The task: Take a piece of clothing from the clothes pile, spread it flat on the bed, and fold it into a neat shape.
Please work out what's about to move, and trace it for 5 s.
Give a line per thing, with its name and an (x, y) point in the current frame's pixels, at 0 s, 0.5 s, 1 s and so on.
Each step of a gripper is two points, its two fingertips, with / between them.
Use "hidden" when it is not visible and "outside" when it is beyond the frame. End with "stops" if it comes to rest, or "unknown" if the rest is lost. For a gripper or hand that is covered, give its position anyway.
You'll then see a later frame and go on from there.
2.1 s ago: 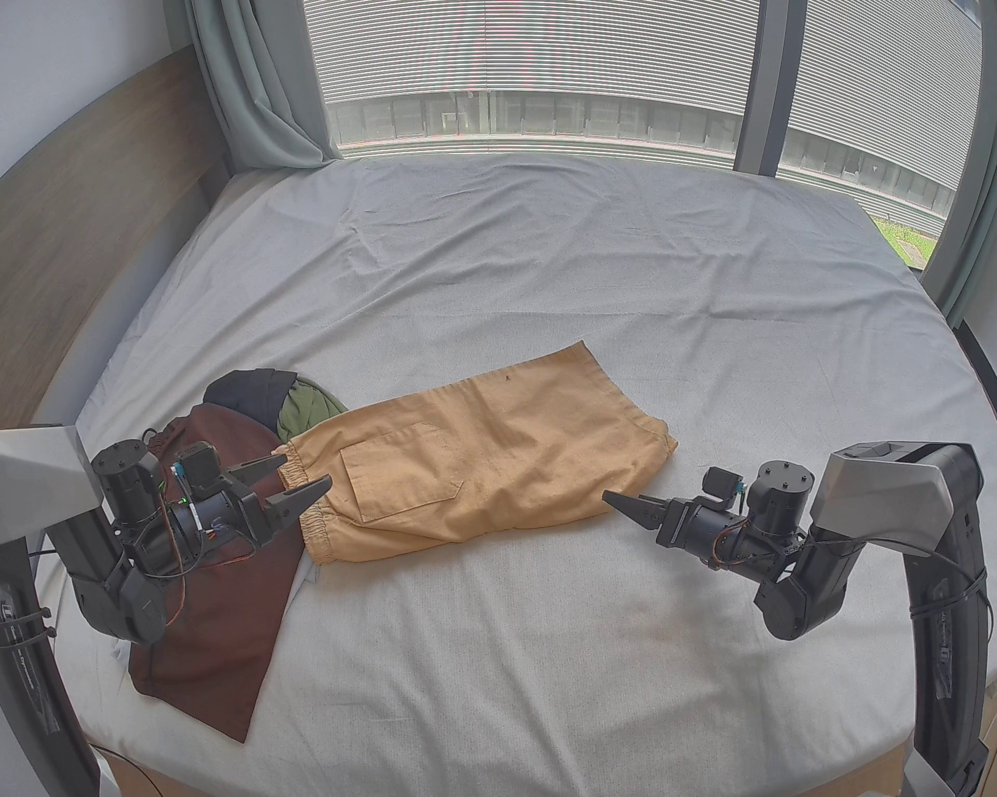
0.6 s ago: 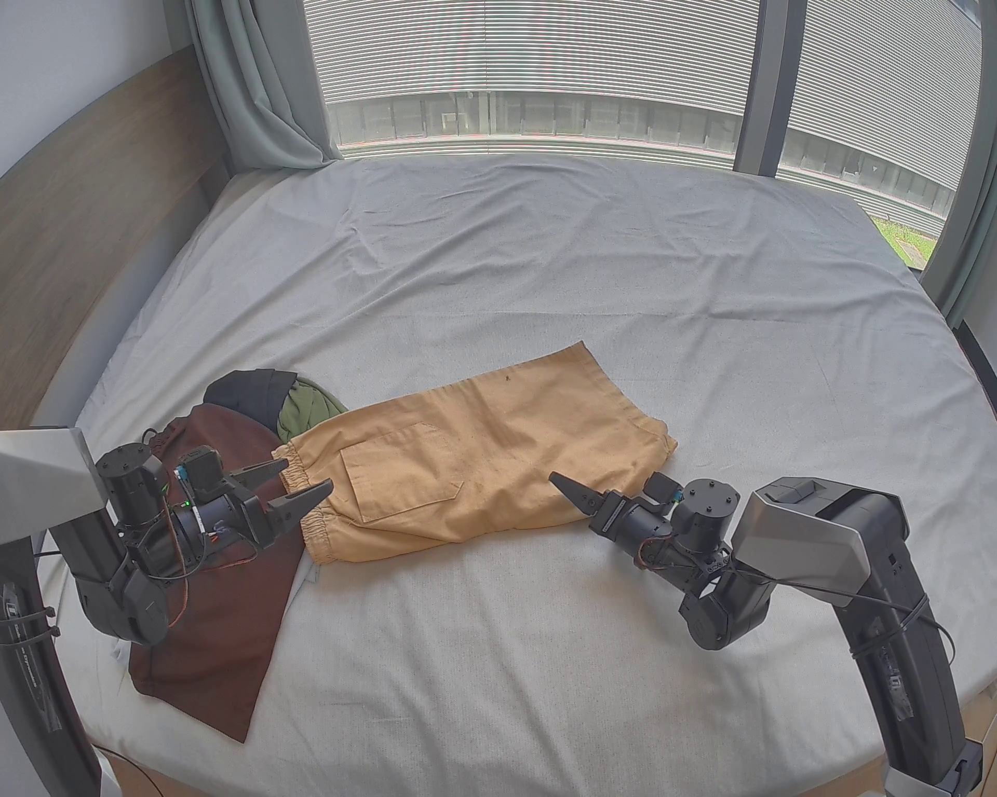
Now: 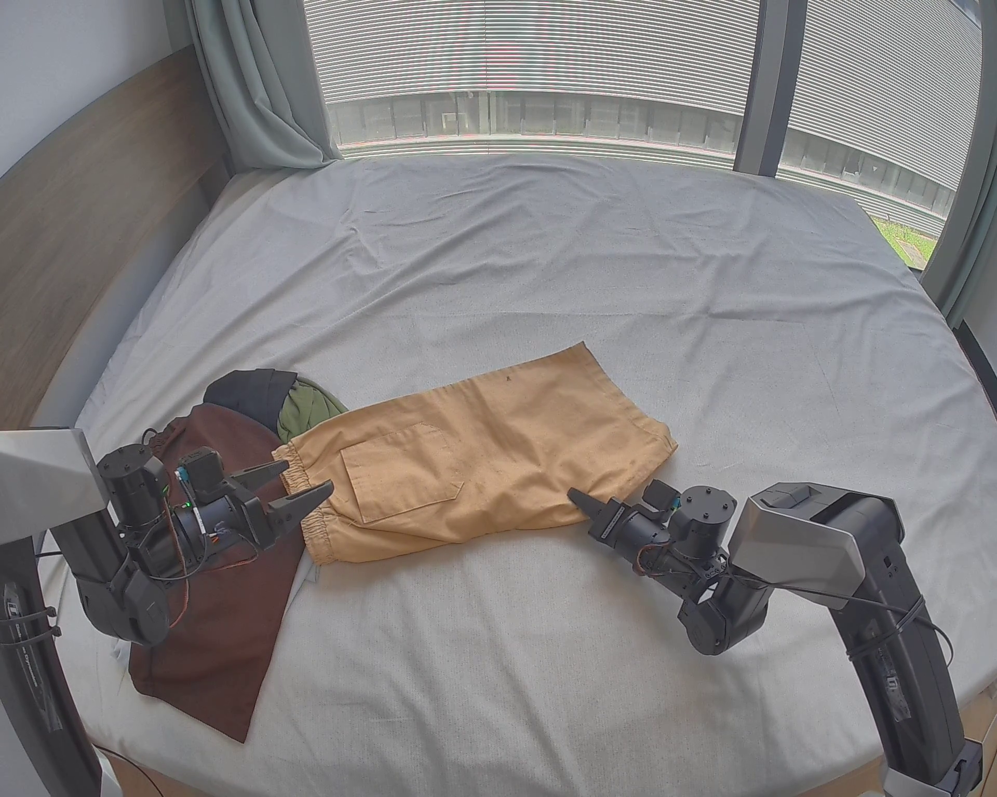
tan shorts: (483, 458) (497, 475) (519, 507) (540, 539) (558, 565) stops
robot's left gripper: (287, 466)/(330, 487) (289, 468)/(331, 489) (288, 463)/(330, 483) (287, 462)/(329, 482) (285, 460)/(328, 480) (285, 460)/(327, 480) (285, 458)/(327, 478) (284, 456)/(326, 476) (283, 453)/(324, 474) (284, 454)/(325, 477) (305, 479)/(346, 504)
robot's right gripper: (572, 492)/(574, 493) (586, 517)/(588, 518) (609, 552)/(611, 553) (640, 601)/(642, 602) (655, 627)/(658, 628) (650, 629)/(653, 629) (625, 625)/(671, 636) (626, 642)/(678, 649) (630, 652)/(683, 646) (622, 586)/(671, 570) (622, 573)/(671, 554)

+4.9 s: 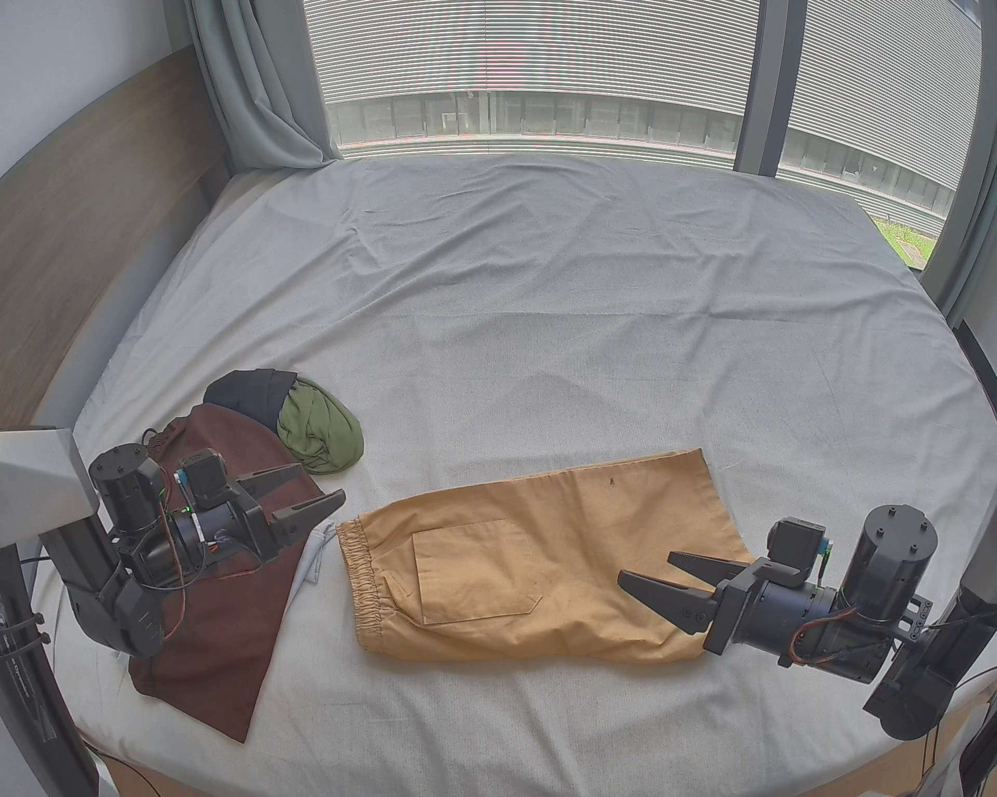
tan shorts: (558, 567) (558, 567) (558, 567) (558, 567) (558, 567) (558, 567) (558, 567) (556, 565) (548, 562) (540, 561) (522, 562)
robot's left gripper: (300, 471)/(341, 497) (320, 502)/(359, 524) (328, 545)/(367, 563) (338, 585)/(378, 602) (353, 602)/(394, 615) (374, 616)/(414, 616) (380, 610)/(423, 607) (394, 596)/(400, 596) (379, 577)/(385, 577) (367, 568)/(373, 567) (346, 567)/(351, 567)
robot's right gripper: (622, 574)/(671, 554) (623, 573)/(672, 554) (622, 575)/(672, 557) (620, 581)/(671, 565) (614, 590)/(665, 574) (610, 594)/(661, 578) stops

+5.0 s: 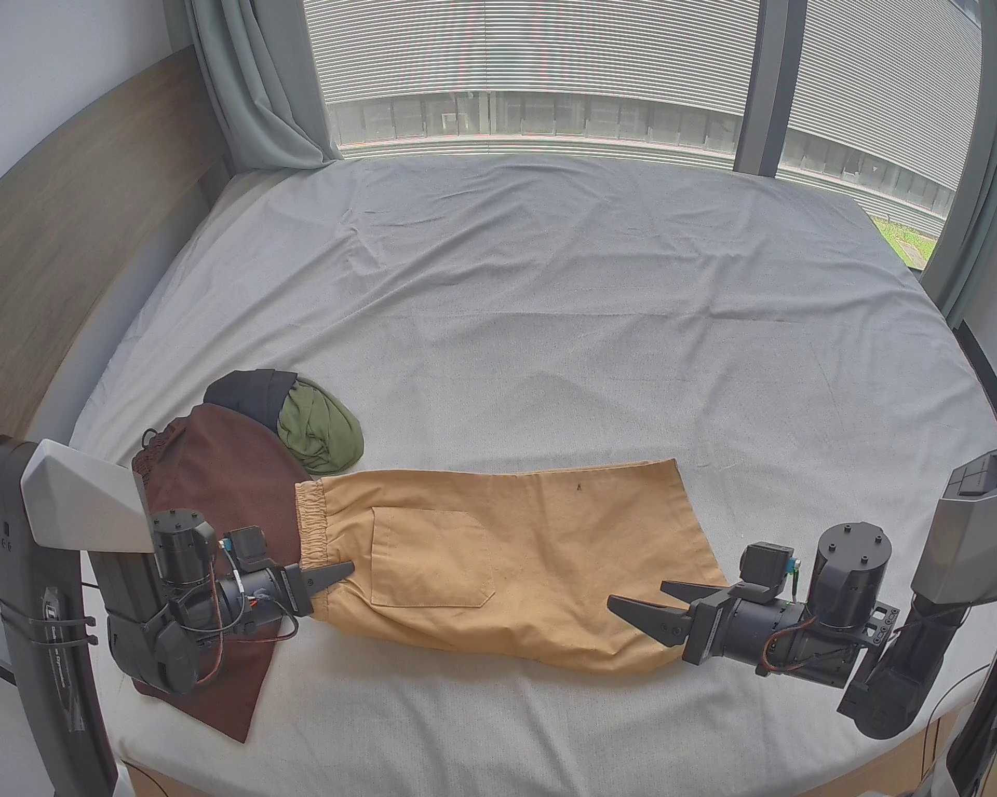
tan shorts: (522, 562) (503, 563) (478, 562) (472, 560) (478, 562) (495, 563) (510, 563) (523, 563) (536, 563) (547, 564) (556, 566)
robot's left gripper: (346, 567)/(351, 567) (327, 562)/(331, 562) (302, 550)/(305, 550) (294, 545)/(298, 546) (317, 545)/(320, 545) (356, 553)/(361, 554) (391, 548)/(395, 550) (422, 546)/(427, 547) (453, 545)/(458, 547) (482, 544)/(487, 546) (527, 549)/(532, 550)
robot's right gripper: (611, 597)/(663, 582) (611, 597)/(663, 582) (611, 598)/(663, 583) (611, 598)/(663, 583) (611, 597)/(663, 582) (608, 600)/(660, 584) (608, 598)/(660, 582) (609, 596)/(661, 581) (610, 593)/(662, 578) (617, 574)/(668, 563) (631, 520)/(680, 516)

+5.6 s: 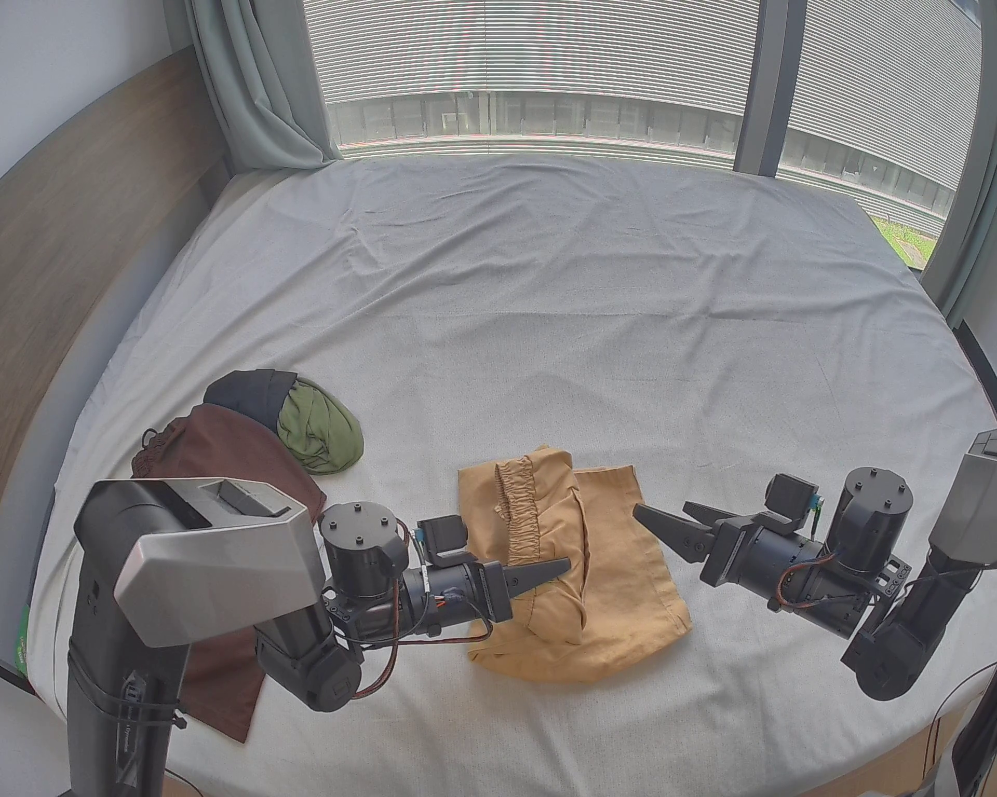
robot's left gripper: (562, 564)/(567, 565) (541, 563)/(585, 569) (489, 551)/(535, 561) (372, 536)/(411, 565) (321, 529)/(359, 595) (312, 526)/(351, 592) stops
robot's right gripper: (638, 506)/(686, 503) (638, 507)/(686, 504) (622, 542)/(672, 538) (614, 562)/(665, 557) (612, 579)/(663, 572) (611, 619)/(664, 612) (609, 628)/(662, 621) (628, 594)/(680, 589) (653, 612)/(703, 612) (641, 617)/(689, 624) (603, 604)/(647, 619)

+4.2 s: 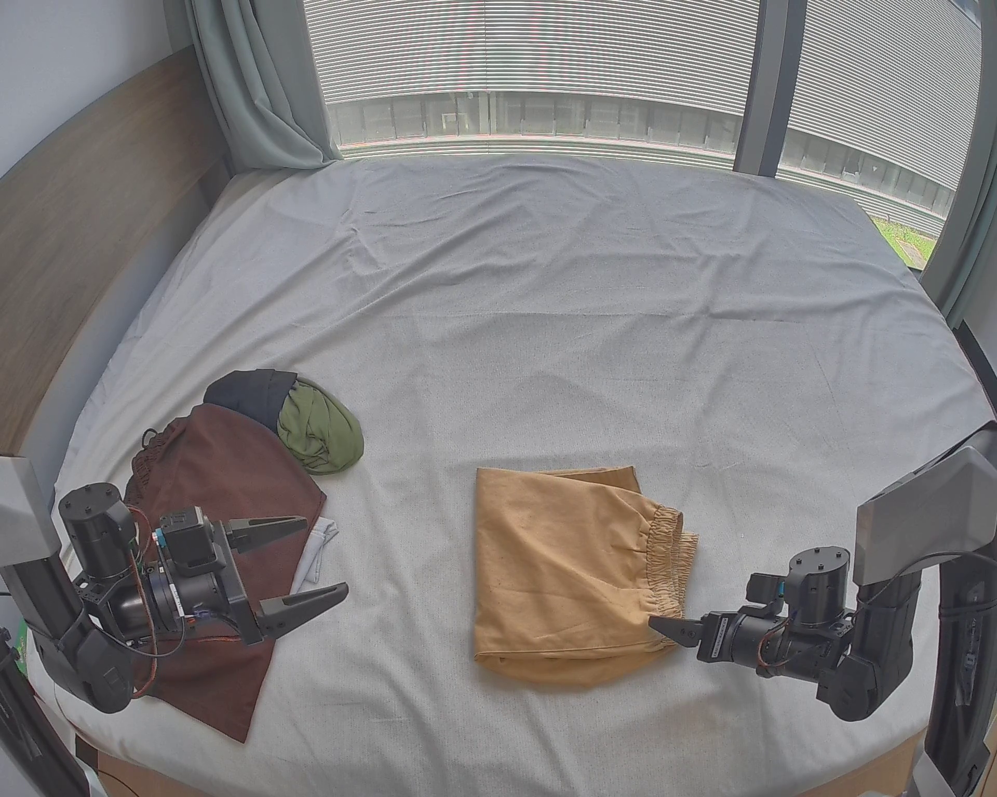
tan shorts: (575, 573) (575, 573) (573, 572) (572, 571) (570, 566) (565, 552) (560, 538) (556, 518) (549, 486) (534, 442) (526, 414)
robot's right gripper: (652, 617)/(702, 618) (631, 610)/(676, 624) (602, 599)/(646, 614) (620, 607)/(629, 610) (619, 598)/(628, 601) (609, 562)/(618, 566) (593, 527)/(601, 532) (589, 496)/(597, 500) (585, 427)/(591, 433) (567, 376)/(572, 382) (547, 315)/(552, 323)

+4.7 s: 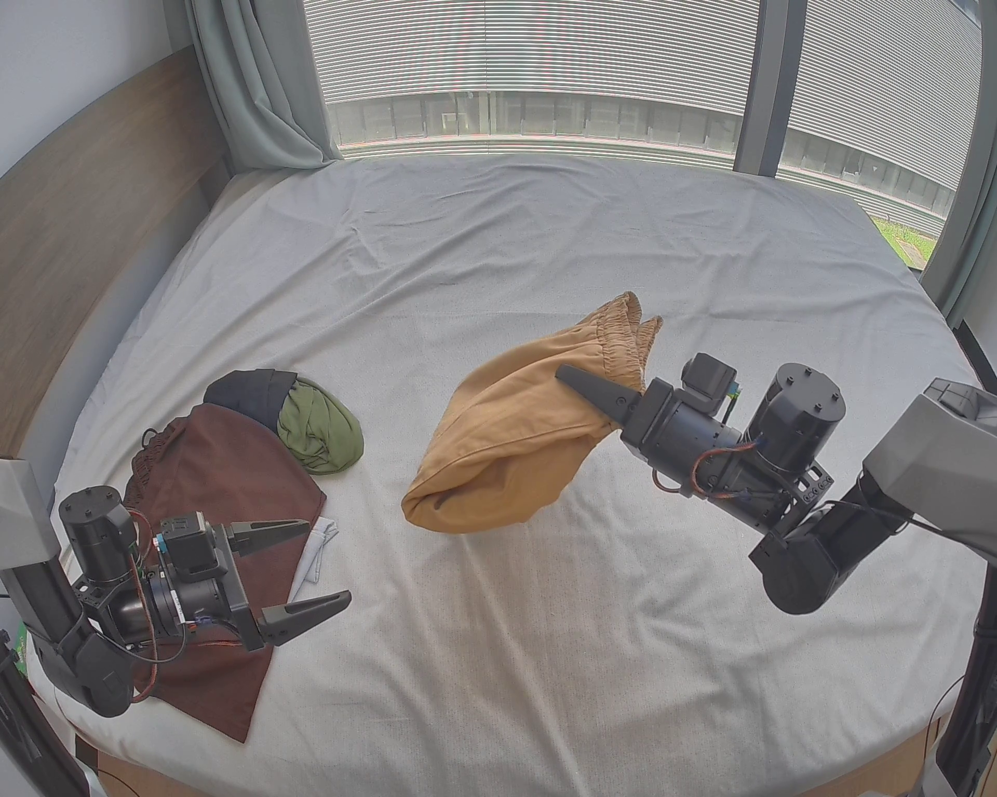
tan shorts: (528, 425) (525, 406) (522, 388) (520, 361) (527, 366) (527, 406) (529, 418) (539, 427) stops
robot's right gripper: (561, 367)/(566, 373) (542, 293)/(547, 301) (551, 339)/(555, 346) (551, 308)/(556, 316) (554, 319)/(559, 327) (557, 399)/(562, 406) (561, 416)/(574, 430) (565, 461)/(601, 486) (530, 454)/(571, 478) (510, 373)/(546, 402) (546, 419)/(581, 442)

